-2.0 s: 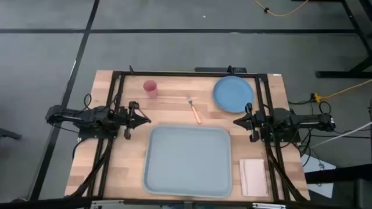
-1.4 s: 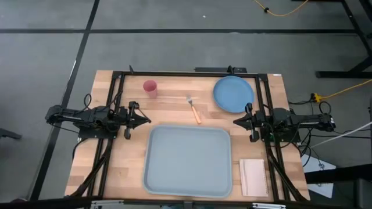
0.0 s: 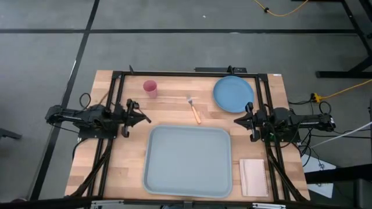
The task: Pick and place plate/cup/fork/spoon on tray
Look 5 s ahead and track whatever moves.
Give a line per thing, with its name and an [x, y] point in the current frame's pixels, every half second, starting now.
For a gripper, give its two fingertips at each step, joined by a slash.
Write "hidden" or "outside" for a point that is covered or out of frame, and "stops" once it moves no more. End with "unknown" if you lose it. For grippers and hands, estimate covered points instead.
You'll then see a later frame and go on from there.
robot's left gripper: [145, 115]/[145, 117] [145, 108]/[145, 110] [149, 110]/[149, 112] [149, 113]/[150, 114] [148, 107]/[149, 109] [148, 114]/[148, 118] [148, 102]/[149, 106] [149, 88]/[152, 91] [156, 81]/[158, 83] [156, 85]/[159, 87] [155, 89]/[158, 91]
robot's right gripper: [235, 121]/[234, 121] [235, 121]/[235, 120] [242, 116]/[241, 115] [239, 114]/[239, 113] [237, 112]/[238, 106] [237, 115]/[236, 110] [237, 115]/[237, 110] [237, 115]/[237, 110] [236, 115]/[236, 110] stops

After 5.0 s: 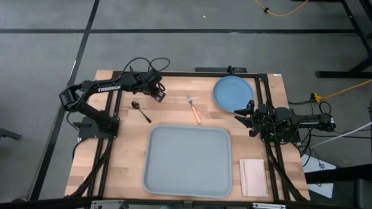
robot's left gripper: [155, 89]/[158, 91] [159, 92]/[159, 92] [169, 117]/[169, 117] [165, 143]/[165, 143] [165, 143]/[165, 144] [165, 143]/[165, 144] [165, 141]/[166, 144] [165, 142]/[167, 145] [165, 141]/[168, 145] [171, 140]/[173, 145] [164, 147]/[164, 152]

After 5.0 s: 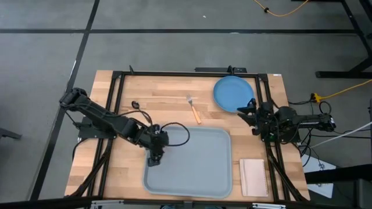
blue plate: [233, 94] [233, 94] [233, 94] [233, 94] [233, 94] [234, 94] [230, 94] [203, 117] [196, 136] [196, 152] [195, 162]
robot's left gripper: [164, 147]/[164, 152] [152, 136]/[150, 141] [151, 131]/[150, 136] [151, 130]/[150, 135] [151, 130]/[150, 135] [151, 130]/[150, 135] [153, 130]/[151, 136] [151, 136]/[149, 142] [149, 138]/[148, 144] stops
robot's right gripper: [239, 113]/[238, 108] [247, 108]/[247, 101] [226, 101]/[229, 96] [226, 111]/[229, 106] [220, 111]/[223, 107] [223, 107]/[225, 104] [221, 107]/[221, 107] [200, 127]/[200, 127] [201, 186]/[201, 186] [201, 188]/[201, 188] [206, 183]/[206, 182]

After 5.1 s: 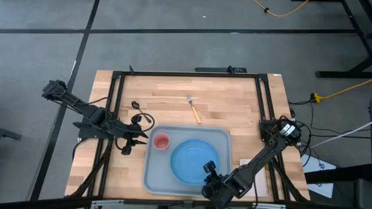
robot's right gripper: [206, 182]/[205, 180] [205, 182]/[204, 180] [198, 156]/[198, 154] [186, 120]/[187, 118] [191, 112]/[192, 111] [198, 127]/[199, 125] [195, 129]/[198, 124] [186, 115]/[190, 111] [193, 116]/[198, 113] [196, 117]/[200, 115] [197, 114]/[199, 112]

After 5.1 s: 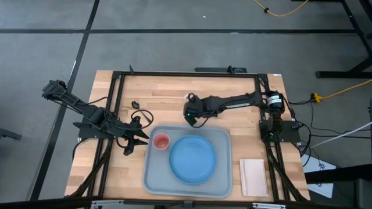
fork with orange handle: [191, 108] hidden [222, 158] [220, 162] stops
robot's left gripper: [150, 139]/[149, 144] [150, 139]/[149, 144] [149, 139]/[149, 144] [149, 139]/[149, 144] [149, 139]/[149, 144] [149, 139]/[149, 144] [150, 139]/[149, 144] [151, 135]/[150, 140] [152, 132]/[151, 137] [152, 130]/[152, 135] [153, 125]/[153, 130]
robot's right gripper: [197, 110]/[199, 109] [211, 133]/[213, 132] [218, 168]/[221, 169] [220, 168]/[223, 168] [219, 168]/[225, 168] [223, 160]/[228, 158] [210, 141]/[215, 137] [209, 105]/[214, 101] [240, 100]/[246, 99] [240, 101]/[245, 101] [234, 107]/[238, 106]

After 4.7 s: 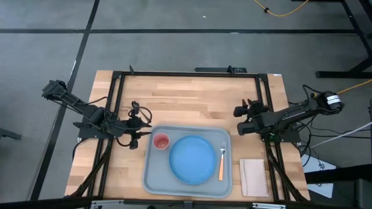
robot's right gripper: [242, 100]/[247, 100] [225, 110]/[228, 107] [221, 104]/[223, 100] [220, 105]/[222, 101] [225, 111]/[227, 106] [233, 122]/[233, 116] [234, 118]/[234, 112] stops

